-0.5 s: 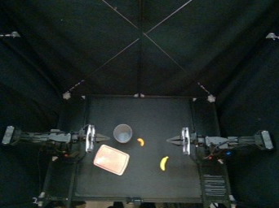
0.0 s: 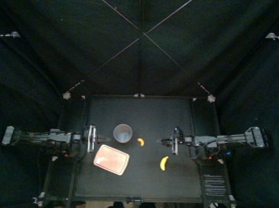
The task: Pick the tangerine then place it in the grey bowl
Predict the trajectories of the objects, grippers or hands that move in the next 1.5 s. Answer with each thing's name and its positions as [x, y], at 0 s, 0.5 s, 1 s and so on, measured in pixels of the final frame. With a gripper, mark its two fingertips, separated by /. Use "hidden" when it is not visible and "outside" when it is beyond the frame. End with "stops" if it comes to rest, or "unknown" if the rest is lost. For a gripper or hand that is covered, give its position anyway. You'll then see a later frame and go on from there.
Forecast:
right gripper: [156, 142]/[156, 141] [150, 143]/[150, 136] [141, 143]/[145, 136] [139, 143]/[144, 137]

